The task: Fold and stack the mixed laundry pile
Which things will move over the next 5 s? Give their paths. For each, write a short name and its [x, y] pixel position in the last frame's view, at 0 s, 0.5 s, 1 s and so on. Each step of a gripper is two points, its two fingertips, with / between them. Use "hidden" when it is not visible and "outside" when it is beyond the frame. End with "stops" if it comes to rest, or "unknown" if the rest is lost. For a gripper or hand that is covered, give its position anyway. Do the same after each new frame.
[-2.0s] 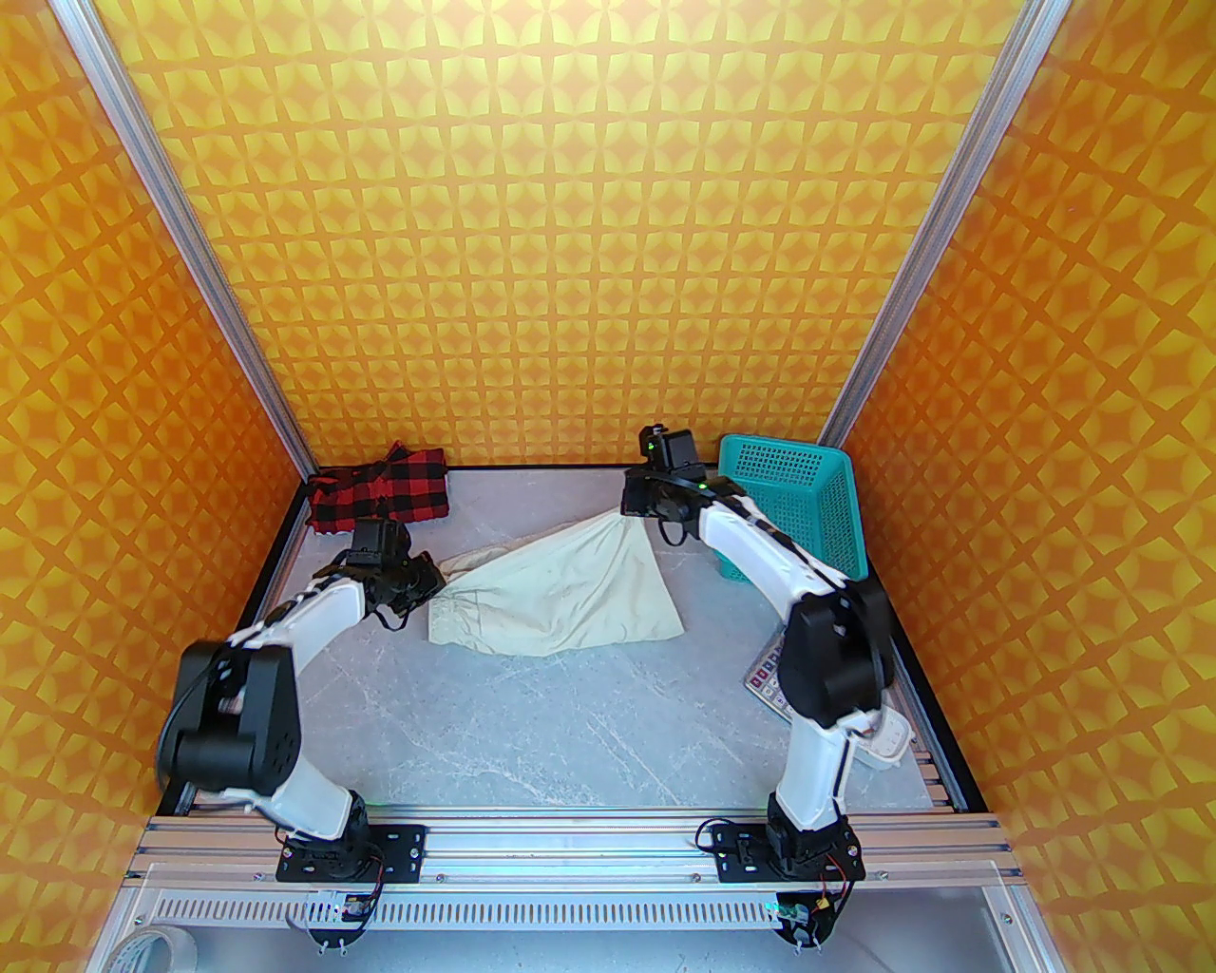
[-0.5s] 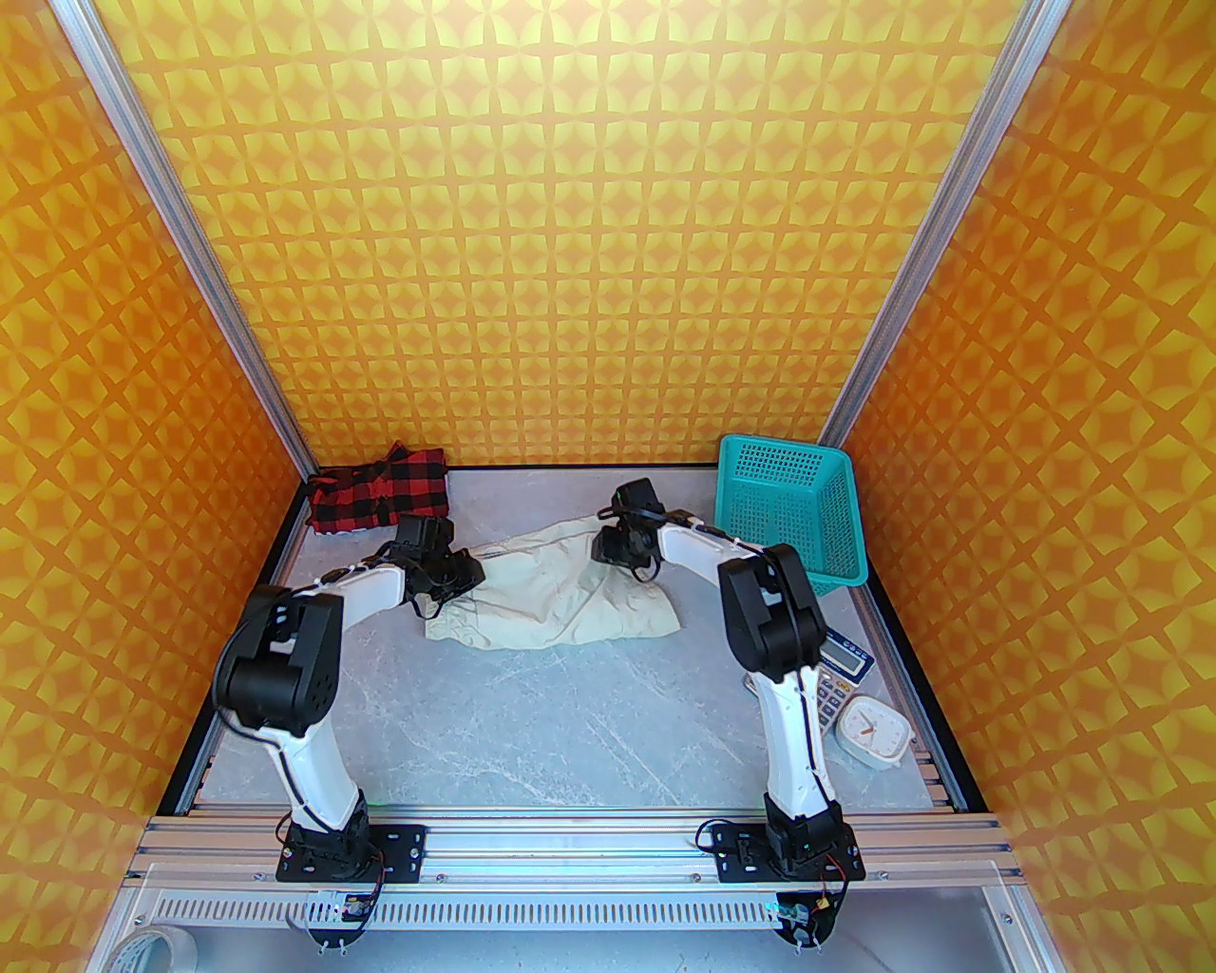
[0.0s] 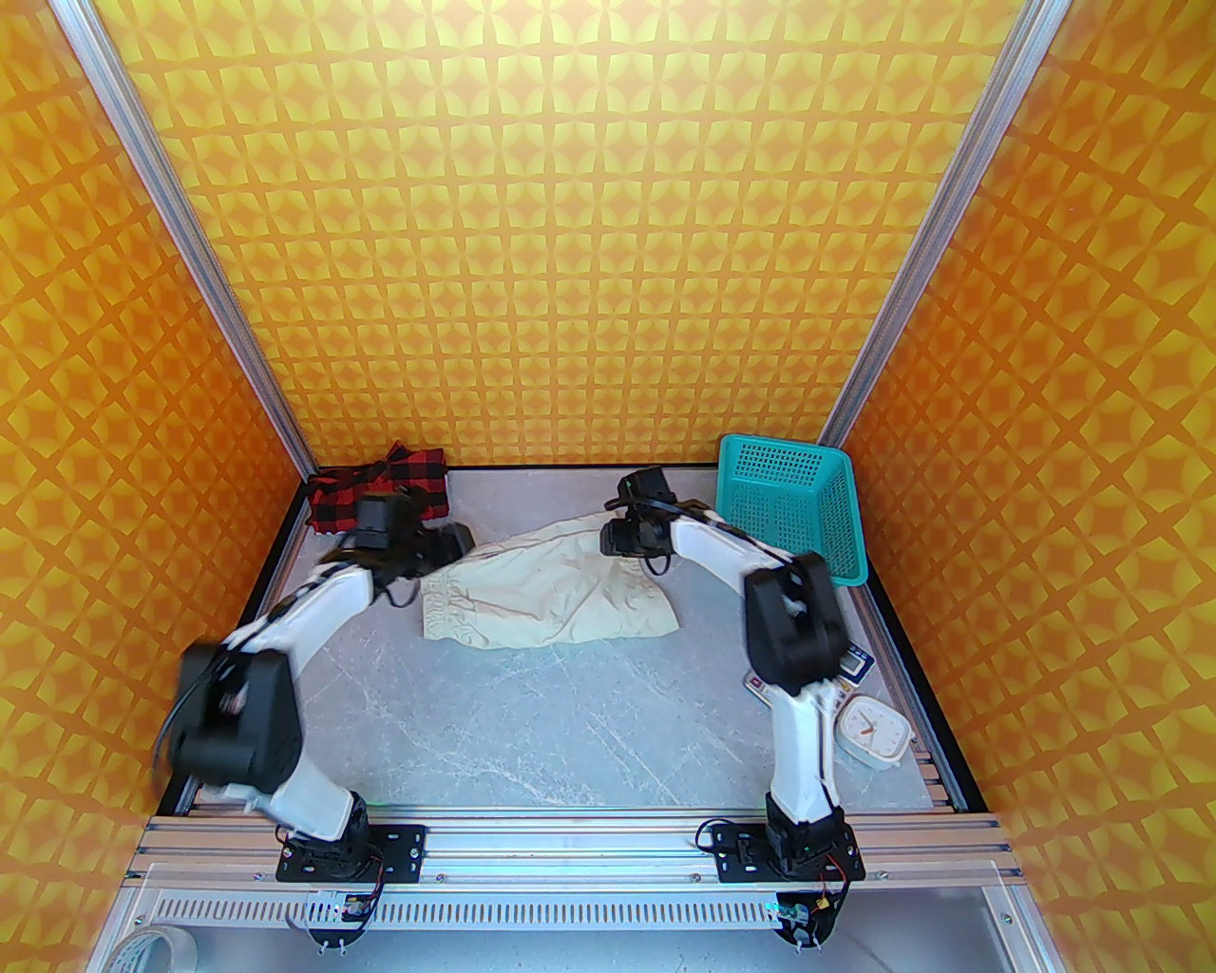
cream shorts: [553, 587] [553, 587] [553, 587] [549, 588] [546, 589] [545, 591] [515, 602] [495, 607] [488, 608] [494, 610] [503, 612]
left gripper: [469, 538]/[464, 553] [410, 593]/[389, 621] [404, 594]/[380, 637] [405, 601]/[388, 654] [418, 601]/[408, 657] [426, 604]/[421, 622] [412, 574]/[410, 583] [415, 556]/[413, 566] [424, 547]/[422, 556] [445, 549]/[442, 559] [473, 559]/[469, 568]
right gripper: [604, 551]/[606, 542] [504, 638]/[509, 623] [462, 646]/[465, 611] [457, 645]/[460, 608] [461, 649]/[465, 608] [460, 656]/[469, 611] [501, 615]/[501, 594] [479, 602]/[479, 589] [478, 604]/[478, 593] [511, 613]/[511, 601] [549, 624]/[549, 612]

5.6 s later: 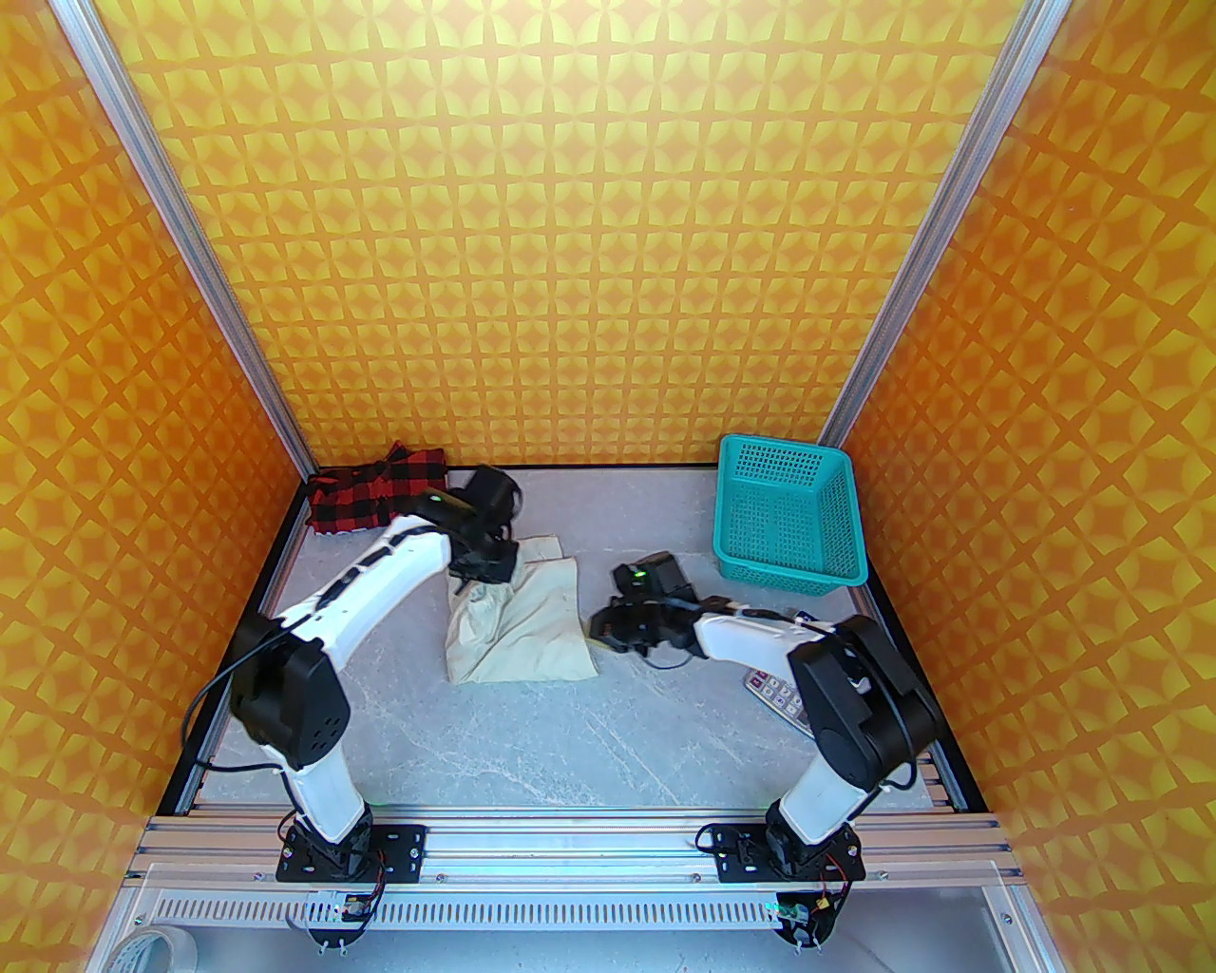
cream shorts: [515, 616] [525, 620] [528, 620] [529, 619] [532, 619] [536, 621] [537, 621] [539, 618] [541, 616] stops
left gripper: [507, 570]/[502, 580] [550, 589]/[545, 600] [568, 583]/[565, 597] [529, 581]/[526, 599] [470, 609]/[466, 628] [452, 604]/[439, 628] [454, 608]/[433, 639] [466, 614]/[445, 651] [479, 620]/[458, 663] [496, 607]/[481, 635] [510, 588]/[501, 602]
right gripper: [595, 637]/[595, 625] [613, 651]/[615, 640] [608, 641]/[610, 629] [584, 626]/[585, 612] [559, 637]/[557, 622] [539, 672]/[536, 645] [503, 717]/[503, 676] [502, 715]/[499, 673] [502, 713]/[494, 671] [510, 704]/[502, 660] [521, 697]/[519, 649]

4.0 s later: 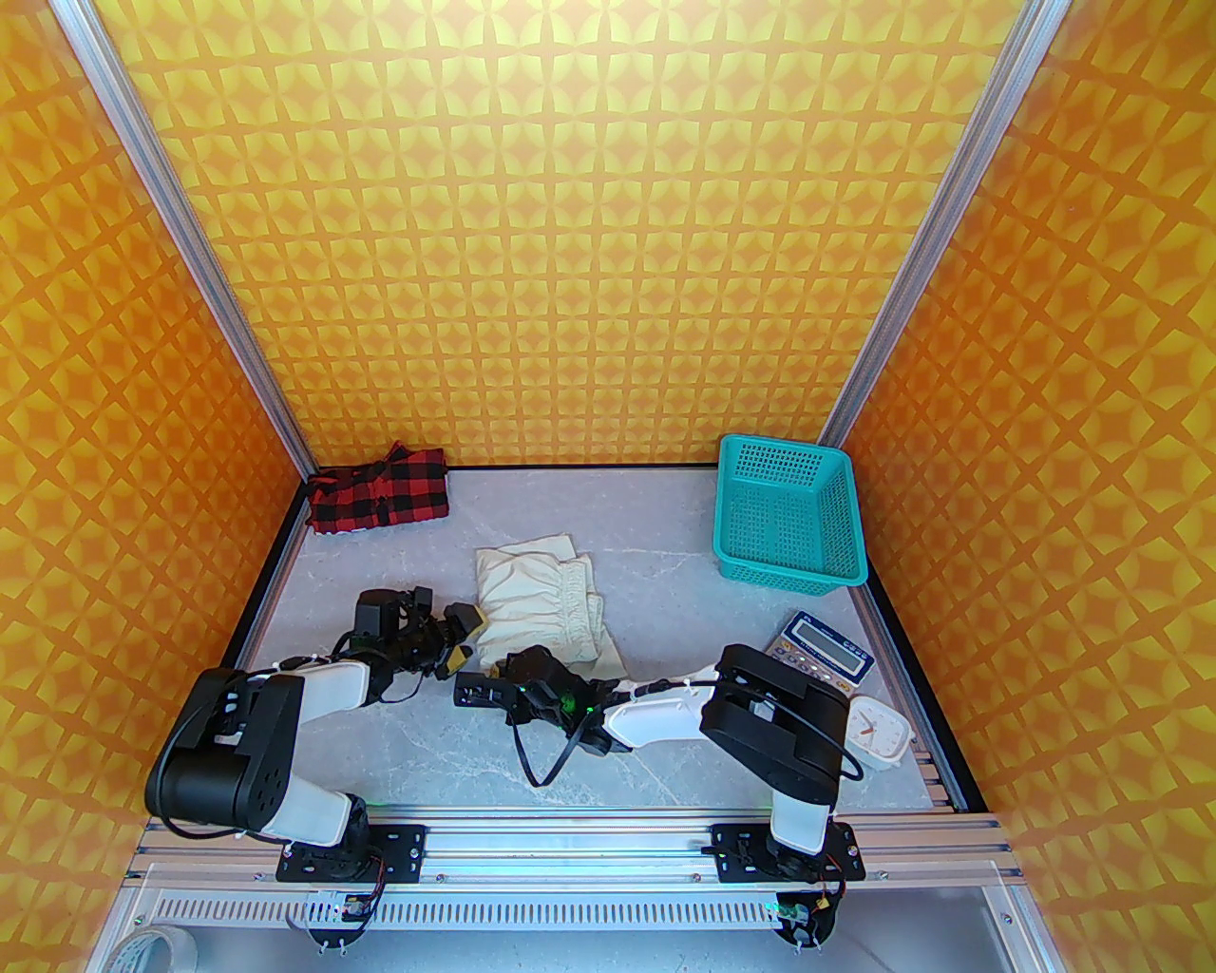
cream shorts: [541, 616] [543, 615] [543, 607] [528, 567] [469, 518] [410, 514] [362, 512] stops
left gripper: [479, 620]/[458, 663] [496, 607]/[481, 635] [510, 588]/[501, 602] [502, 539]/[497, 550] [454, 490]/[450, 502] [385, 499]/[381, 510] [333, 502]/[330, 514] [353, 485]/[351, 500] [402, 500]/[399, 518] [442, 593]/[438, 613] [439, 599]/[435, 620]
right gripper: [502, 713]/[494, 671] [510, 704]/[502, 660] [521, 697]/[519, 649] [549, 683]/[573, 632] [597, 638]/[637, 604] [598, 636]/[639, 600] [624, 628]/[660, 597] [729, 601]/[742, 599] [733, 604]/[743, 596] [703, 601]/[706, 585] [701, 601]/[705, 583]

